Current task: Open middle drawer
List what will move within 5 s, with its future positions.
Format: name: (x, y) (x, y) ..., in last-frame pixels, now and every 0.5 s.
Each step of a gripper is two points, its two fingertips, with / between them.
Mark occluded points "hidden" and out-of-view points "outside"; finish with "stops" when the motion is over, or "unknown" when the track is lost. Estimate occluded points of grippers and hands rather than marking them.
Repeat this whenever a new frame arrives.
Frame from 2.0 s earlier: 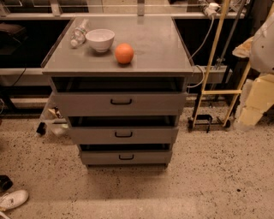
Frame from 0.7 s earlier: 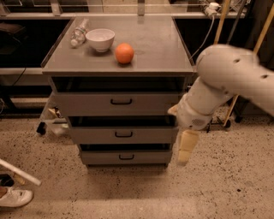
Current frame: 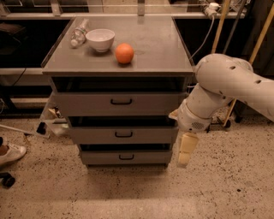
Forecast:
robot gripper: (169, 116)/(182, 166) (166, 119)/(174, 167) (163, 121)/(166, 169) (161, 123)/(163, 170) (160, 126)/(158, 172) (161, 122)/(157, 166) (158, 121)/(153, 164) (145, 123)/(140, 162) (140, 123)/(135, 162) (142, 124)/(135, 161) (143, 124)/(136, 160)

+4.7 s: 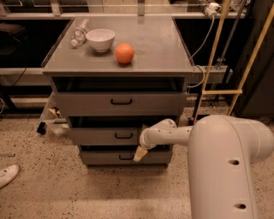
robot gripper: (143, 125)/(136, 161) (143, 124)/(136, 160) (143, 124)/(135, 160) (143, 124)/(136, 154) (143, 124)/(137, 146) (143, 124)/(138, 142) (142, 126)/(138, 141) (141, 128)/(138, 139) (141, 130)/(138, 141) (141, 132)/(138, 142) (141, 135)/(138, 144)

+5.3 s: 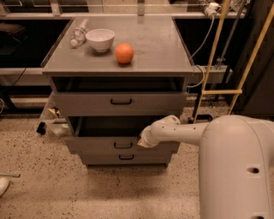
gray drawer with black handle: (123, 136) (122, 138) (122, 139) (122, 142) (122, 142) (122, 142) (122, 144) (122, 145) stops
robot gripper: (141, 135)/(138, 144) (140, 140)/(138, 148) (140, 141)/(138, 149) (141, 146)/(140, 155) (141, 146)/(140, 155) (141, 146)/(140, 155) (142, 149)/(141, 158) (145, 153)/(144, 161) (148, 157)/(147, 163) (148, 157)/(147, 163) (149, 153)/(147, 169)

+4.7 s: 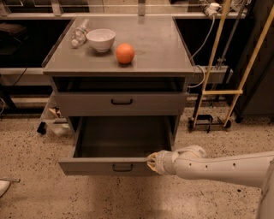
robot gripper: (148, 157)/(147, 163) (149, 151)/(148, 171) (151, 145)/(148, 179) (152, 142)/(147, 183) (154, 139)/(149, 179) (150, 146)/(148, 172) (149, 151)/(147, 167) (149, 155)/(147, 167) (149, 160)/(148, 172) (150, 160)/(149, 173) (150, 161)/(149, 175)

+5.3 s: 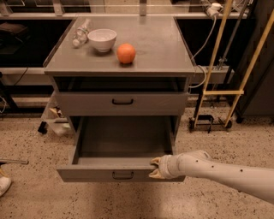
gray drawer with black handle: (123, 150) (123, 151) (122, 151) (122, 152) (122, 152) (122, 153) (122, 154) stops
robot gripper: (150, 162)/(149, 176) (150, 163)/(149, 177) (150, 164)/(149, 178) (151, 165)/(149, 179) (151, 166)/(149, 179) (151, 167)/(150, 180) (151, 169)/(150, 182) (151, 169)/(150, 183) (151, 170)/(150, 184) (151, 171)/(151, 185) (152, 172)/(151, 187)

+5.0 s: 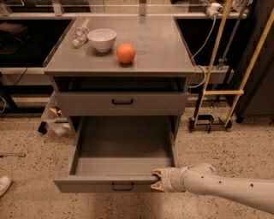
robot gripper: (152, 172)/(151, 187) (152, 173)/(151, 187) (152, 174)/(151, 188) (152, 174)/(151, 188) (152, 174)/(151, 188) (156, 169)/(153, 198) (160, 161)/(155, 207) (173, 161)/(166, 210) (194, 162)/(182, 215) (206, 170)/(193, 216) (219, 178)/(205, 217)

